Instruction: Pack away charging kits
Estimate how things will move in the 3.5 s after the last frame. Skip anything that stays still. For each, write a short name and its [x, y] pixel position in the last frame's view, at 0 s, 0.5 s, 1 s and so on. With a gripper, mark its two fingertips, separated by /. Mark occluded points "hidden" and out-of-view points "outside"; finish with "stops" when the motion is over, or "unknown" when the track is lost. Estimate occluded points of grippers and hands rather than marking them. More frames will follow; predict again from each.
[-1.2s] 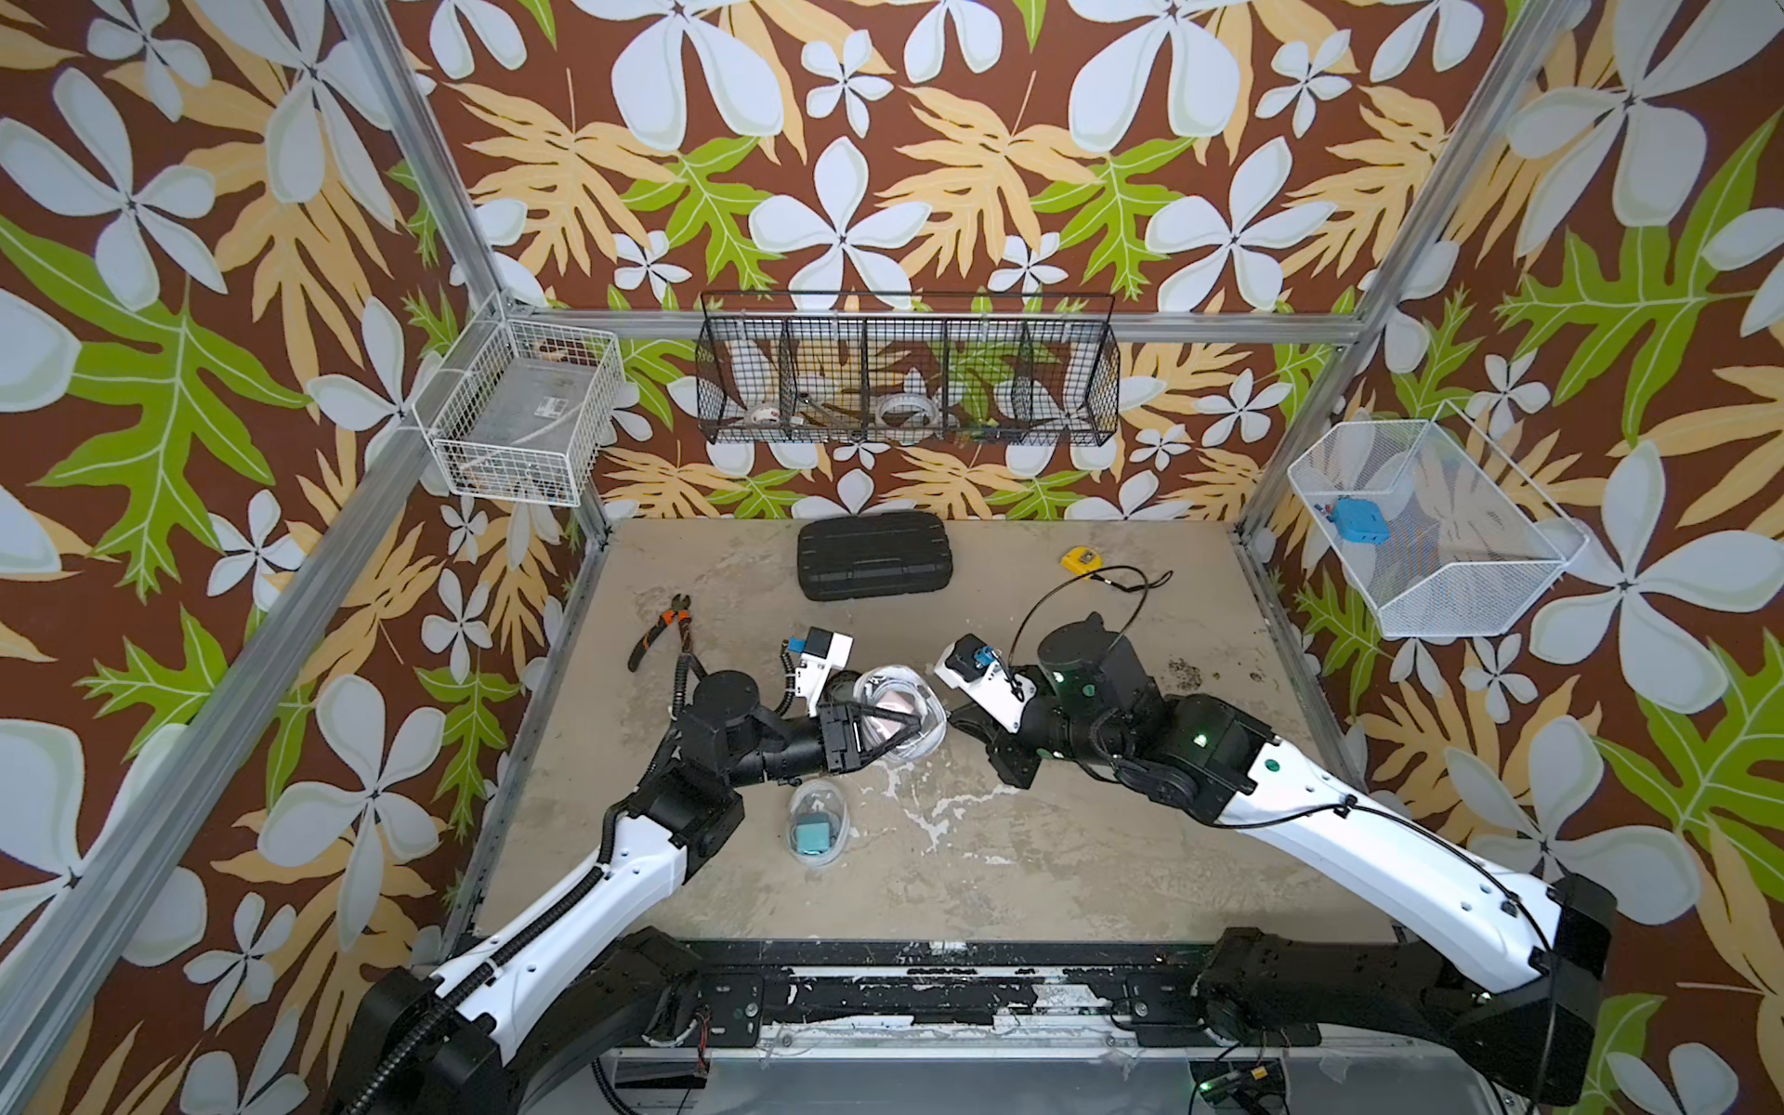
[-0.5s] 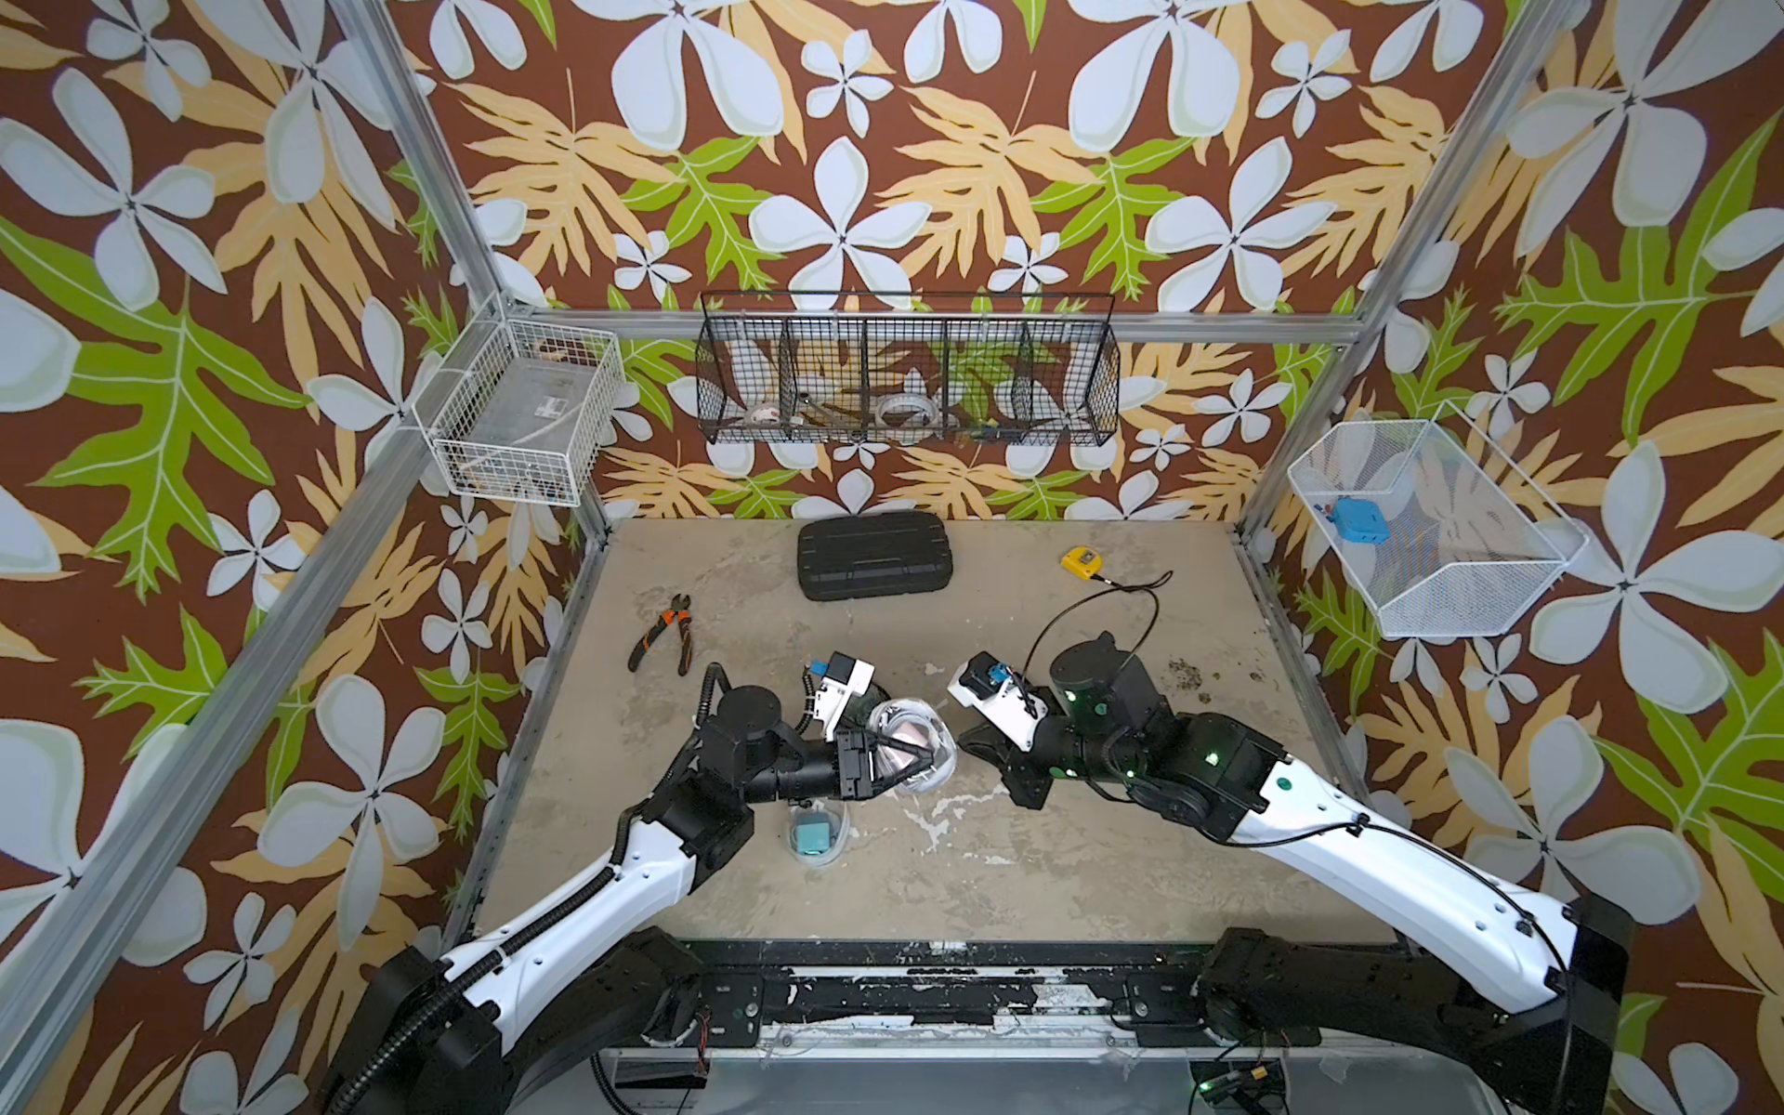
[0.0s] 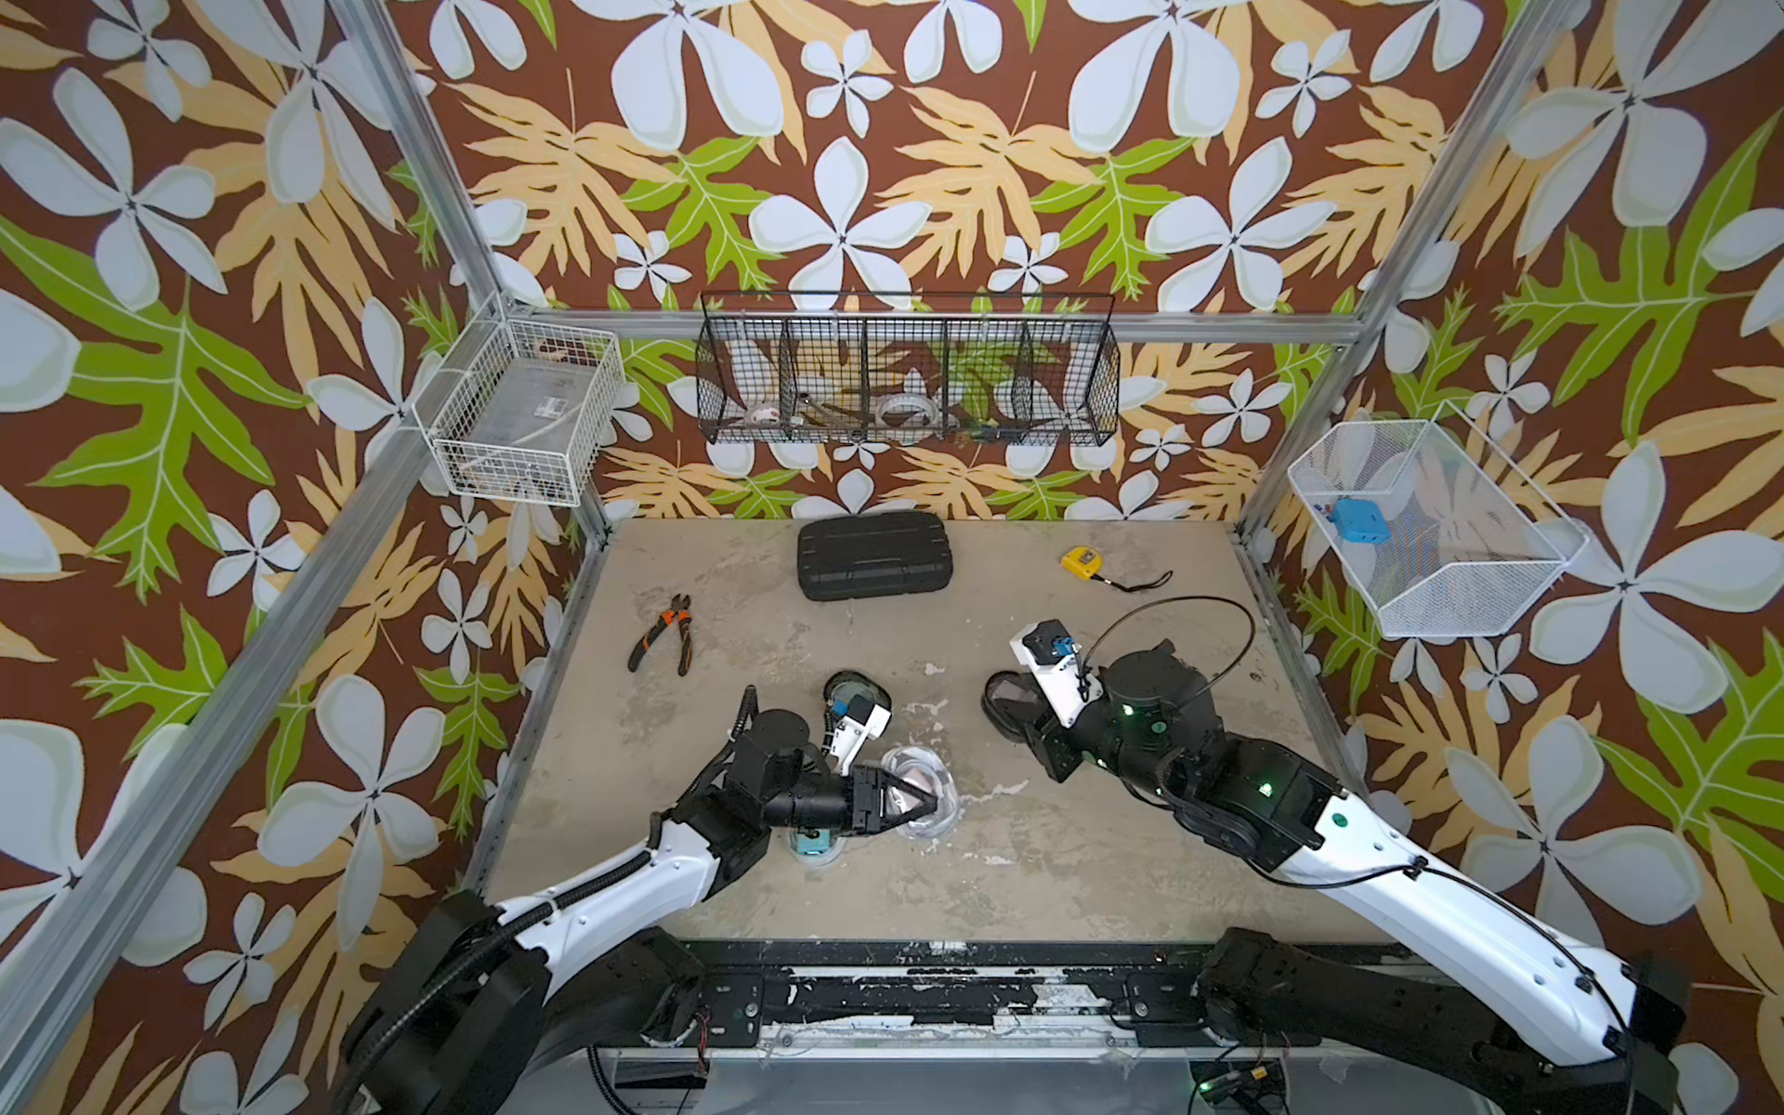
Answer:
clear round pouch with white cable: [914, 792] [902, 788] [895, 786] hidden hidden [889, 764] stops
robot's left gripper: [925, 808]/[935, 805] [939, 820]/[954, 820] [880, 803]/[936, 807] [864, 782]/[911, 784] [886, 751]/[935, 757] [813, 677]/[876, 675] [658, 690]/[728, 675] [648, 696]/[719, 686]
robot's right gripper: [997, 702]/[1019, 681] [990, 716]/[1053, 670] [1019, 674]/[1090, 633] [1034, 637]/[1108, 599] [1042, 641]/[1116, 603] [1049, 634]/[1124, 600] [1118, 635]/[1190, 631] [1155, 678]/[1227, 685]

